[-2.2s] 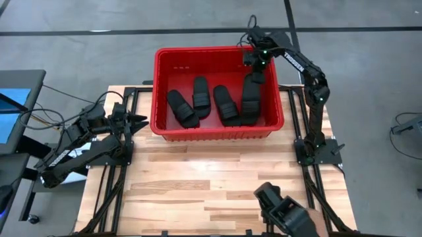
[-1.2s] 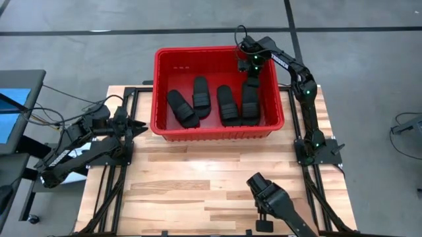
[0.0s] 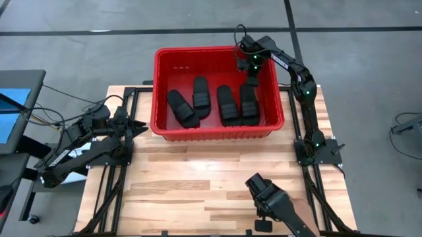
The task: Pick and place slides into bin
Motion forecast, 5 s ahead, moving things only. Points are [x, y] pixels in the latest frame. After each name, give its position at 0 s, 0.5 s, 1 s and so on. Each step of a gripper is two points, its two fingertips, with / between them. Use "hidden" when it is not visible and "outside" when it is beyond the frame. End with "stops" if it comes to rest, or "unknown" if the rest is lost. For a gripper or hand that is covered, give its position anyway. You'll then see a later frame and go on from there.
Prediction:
robot's left gripper: [146, 124]/[148, 129] [146, 124]/[148, 129] [146, 124]/[148, 129] [146, 124]/[148, 129] [146, 124]/[148, 129] [146, 124]/[148, 128] [146, 124]/[148, 128] [145, 121]/[147, 125] [141, 111]/[145, 115] [140, 98]/[143, 102] [157, 89]/[160, 95]
robot's right gripper: [248, 81]/[249, 78] [245, 70]/[245, 66] [240, 58]/[241, 53] [224, 52]/[224, 48] [216, 50]/[217, 46] [209, 52]/[209, 49] [216, 38]/[216, 34] [232, 34]/[233, 30] [261, 76]/[262, 73] [263, 102]/[263, 99] [261, 108]/[261, 105]

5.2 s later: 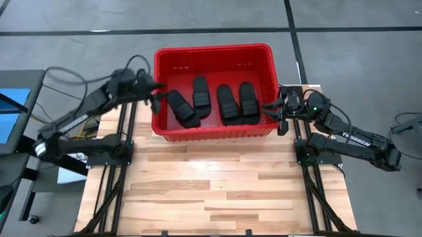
robot's left gripper: [166, 86]/[169, 93] [179, 73]/[181, 80] [186, 75]/[187, 81] [187, 78]/[188, 84] [187, 79]/[188, 85] [186, 79]/[187, 85] [180, 82]/[182, 88] [182, 89]/[183, 95] [182, 90]/[183, 96] [185, 91]/[186, 97] [188, 90]/[189, 96]

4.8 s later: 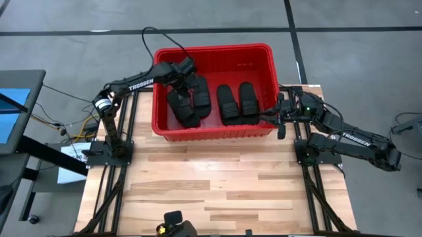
robot's left gripper: [187, 90]/[188, 96] [186, 87]/[187, 93] [187, 87]/[189, 93] [178, 98]/[181, 102] [176, 100]/[179, 105] [178, 104]/[180, 109] [182, 97]/[182, 103] [182, 86]/[182, 91] [182, 97]/[183, 98] [187, 112]/[187, 112] [192, 123]/[192, 123]
robot's right gripper: [258, 117]/[258, 114] [258, 117]/[258, 114] [258, 116]/[258, 112] [259, 109]/[260, 105] [262, 102]/[263, 99] stops

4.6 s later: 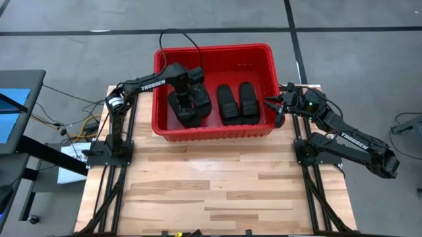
black slide sandal: [200, 97] [200, 97] [200, 97] [200, 97] [201, 96] [203, 97] [204, 97] [204, 97] [204, 98] [202, 100] [196, 105]
black slide sandal: [185, 109] [185, 109] [185, 109] [185, 109] [184, 109] [181, 106] [177, 102] stops
robot's left gripper: [188, 114]/[188, 114] [193, 124]/[193, 124] [190, 121]/[190, 121] [176, 111]/[176, 111] [194, 122]/[194, 122] [186, 115]/[186, 115] [178, 107]/[178, 107] [199, 95]/[199, 95] [206, 88]/[206, 88] [201, 93]/[201, 93] [190, 97]/[190, 97]

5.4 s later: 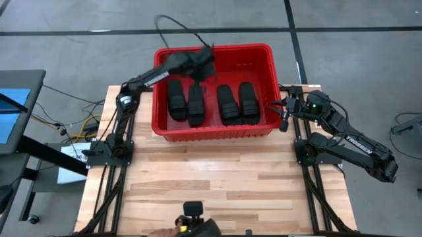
robot's left gripper: [200, 79]/[200, 79] [192, 53]/[192, 53] [174, 62]/[174, 62] [159, 89]/[159, 89] [160, 112]/[160, 112] [151, 120]/[151, 120] [151, 119]/[151, 119] [157, 127]/[157, 127] [163, 140]/[163, 140] stops
robot's right gripper: [267, 106]/[268, 103] [276, 98]/[278, 94] [296, 94]/[299, 91] [294, 115]/[294, 112] [298, 113]/[299, 110] [297, 114]/[298, 111] [299, 124]/[299, 120] [300, 146]/[298, 142] [295, 142]/[294, 138] [288, 146]/[287, 144] [285, 141]/[284, 139]

